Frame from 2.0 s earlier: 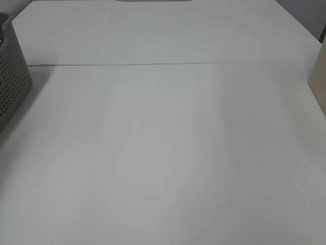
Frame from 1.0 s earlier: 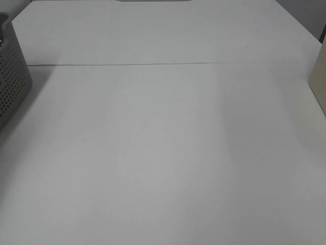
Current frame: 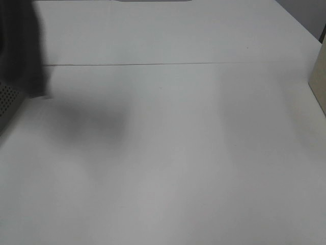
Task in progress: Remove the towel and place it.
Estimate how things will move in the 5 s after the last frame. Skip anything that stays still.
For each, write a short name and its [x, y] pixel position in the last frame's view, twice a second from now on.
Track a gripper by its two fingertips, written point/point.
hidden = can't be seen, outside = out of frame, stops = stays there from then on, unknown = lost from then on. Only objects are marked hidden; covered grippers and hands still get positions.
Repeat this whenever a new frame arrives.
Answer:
dark navy towel: [19, 47] [53, 51] [87, 55] [96, 55] [102, 55] [106, 56] [110, 57] [120, 61] [140, 58] [162, 52] [173, 48]
right gripper: outside outside [237, 71]/[220, 99] [208, 77]/[194, 98] [175, 83]/[165, 97] [158, 87]/[152, 95] [161, 87]/[158, 92] [195, 85]/[196, 91] outside outside outside

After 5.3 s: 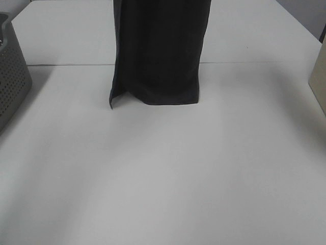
dark navy towel: [159, 49] [150, 43] [155, 42] [161, 40] [166, 39] [158, 41] [153, 42] [155, 41] [155, 45] [151, 57] [148, 69]

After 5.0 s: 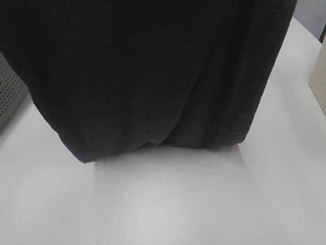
dark navy towel: [148, 69] [140, 73] [145, 71] [161, 50] [161, 29] [156, 33] [141, 35] [120, 41] [120, 68] [136, 107] [150, 152]
right gripper: outside outside outside outside outside outside outside outside [234, 60]/[238, 67] [252, 95]/[257, 103] [283, 176]/[288, 184]

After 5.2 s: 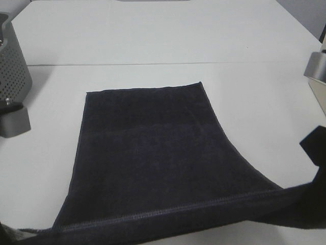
dark navy towel: [155, 171] [158, 178] [156, 179] stops
left gripper: outside outside outside outside outside outside outside outside [63, 130]/[97, 131] [48, 105]/[82, 102] [52, 100]/[83, 95]
right gripper: [295, 212]/[301, 220] outside outside outside outside outside outside outside [234, 110]/[267, 112] [244, 91]/[275, 98] [223, 77]/[253, 85]

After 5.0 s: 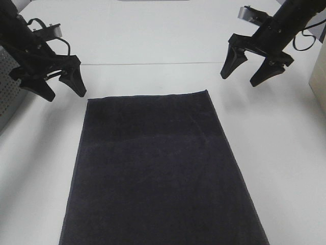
dark navy towel: [155, 178] [155, 178] [155, 178] [156, 178] [156, 177] [156, 175] [156, 172] [154, 162] [153, 157] stops
left gripper: [52, 100]/[83, 95] [75, 109]/[104, 100] [80, 106]/[107, 96] [95, 106]/[122, 98] [101, 101]/[120, 95] [106, 96]/[117, 92] [111, 88]/[115, 86] [113, 64]/[117, 61] [117, 55]/[120, 52] [119, 52]/[122, 50] [119, 53]/[123, 50]
right gripper: [223, 77]/[253, 85] [205, 88]/[229, 98] [202, 89]/[226, 99] [185, 96]/[207, 102] [188, 95]/[204, 100] [193, 94]/[202, 97] [198, 90]/[201, 92] [199, 69]/[202, 71] [197, 57]/[200, 60] [196, 55]/[199, 58] [195, 57]/[198, 60]

